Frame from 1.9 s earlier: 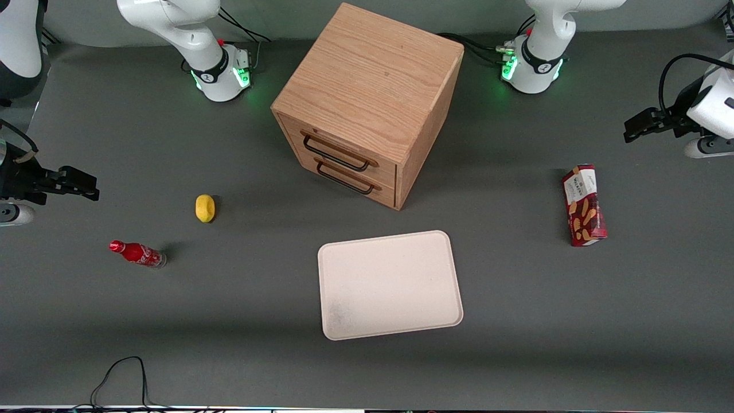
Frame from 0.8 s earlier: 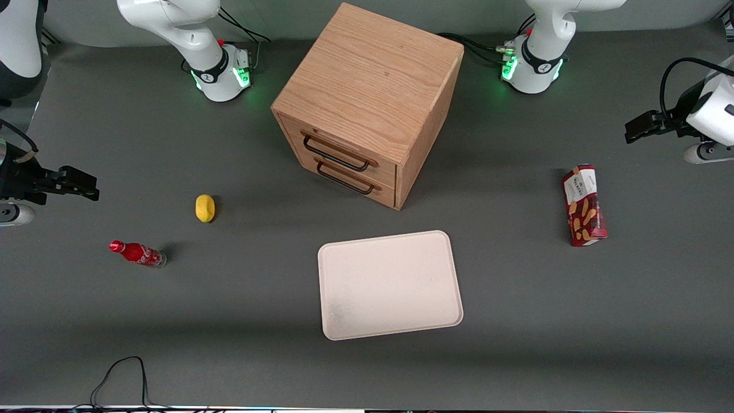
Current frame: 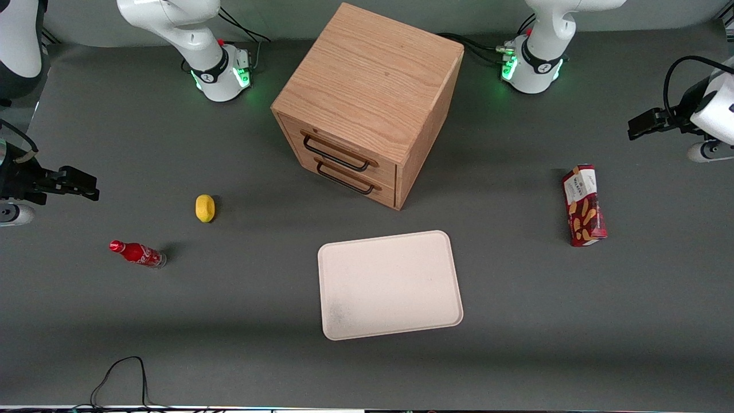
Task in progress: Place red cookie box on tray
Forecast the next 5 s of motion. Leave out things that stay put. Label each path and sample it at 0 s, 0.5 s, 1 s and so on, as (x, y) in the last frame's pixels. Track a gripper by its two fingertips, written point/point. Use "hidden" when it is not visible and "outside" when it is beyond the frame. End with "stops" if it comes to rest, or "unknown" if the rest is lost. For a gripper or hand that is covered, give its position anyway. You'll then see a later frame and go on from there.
red cookie box: (585, 205) (585, 205) (585, 205) (585, 205) (585, 205) (585, 205) (585, 205) (585, 205) (595, 197) (637, 162) (667, 141)
gripper: (631, 136)/(679, 129) (635, 133)/(683, 127) (667, 120)/(716, 116) (628, 164)/(669, 161) (591, 202)/(625, 200) (575, 204)/(607, 203) (579, 206)/(598, 205) (586, 206)/(588, 206) (586, 204)/(588, 204) (626, 168)/(628, 168) (670, 141)/(671, 141)

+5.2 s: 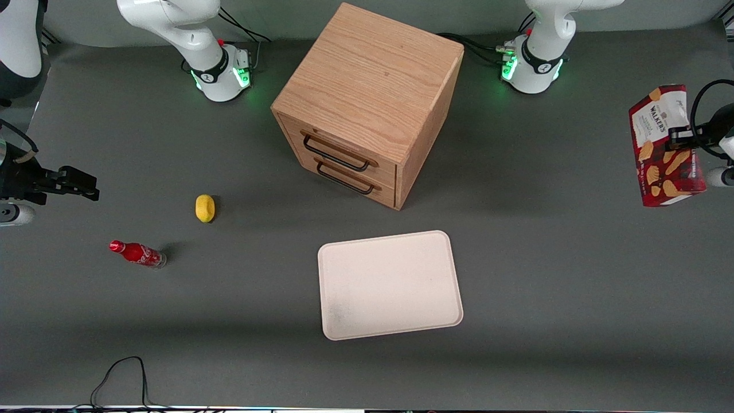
red cookie box: (666, 146) (564, 188) (452, 240) (441, 261) (439, 269) stops
gripper: (667, 147)/(668, 147) (554, 193)/(556, 193) (457, 242)/(458, 241) (441, 264)/(442, 263) (441, 271)/(442, 271) (441, 272)/(442, 271) (432, 273)/(452, 270) (430, 272)/(463, 267) (487, 237)/(527, 232) (590, 186)/(637, 181) (612, 160)/(658, 151)

